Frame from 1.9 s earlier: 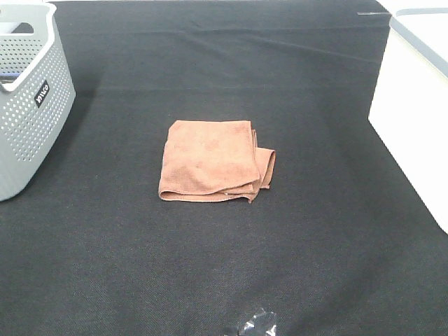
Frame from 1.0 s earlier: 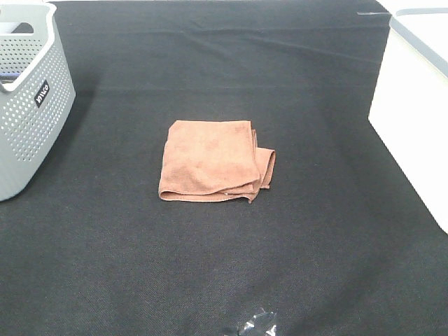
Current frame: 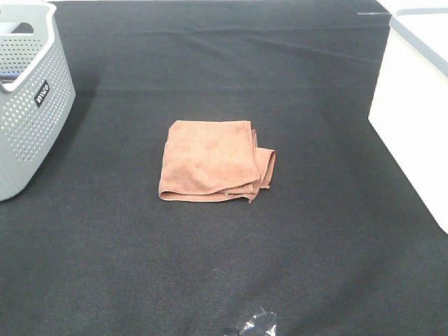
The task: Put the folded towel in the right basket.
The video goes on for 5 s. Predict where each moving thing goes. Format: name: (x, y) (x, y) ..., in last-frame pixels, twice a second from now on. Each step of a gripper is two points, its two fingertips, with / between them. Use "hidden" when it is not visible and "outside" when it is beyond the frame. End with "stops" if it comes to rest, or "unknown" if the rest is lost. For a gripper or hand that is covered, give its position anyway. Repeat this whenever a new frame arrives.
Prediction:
folded orange towel: (213, 161) (213, 161) (213, 161) (213, 161) (213, 161) (213, 161) (213, 161) (212, 161) (211, 161) (210, 162) (198, 162)
black robot gripper: outside outside outside outside outside outside outside (232, 105)/(295, 125) (220, 124)/(280, 145) (208, 143)/(265, 165) (198, 166)/(226, 175)

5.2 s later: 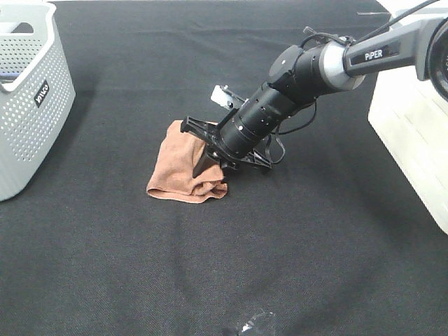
folded orange towel: (190, 162) (207, 81) hidden hidden hidden hidden hidden hidden hidden hidden hidden
black robot gripper: (195, 176)/(206, 178) (209, 71)/(218, 75) outside outside outside outside outside outside outside outside outside

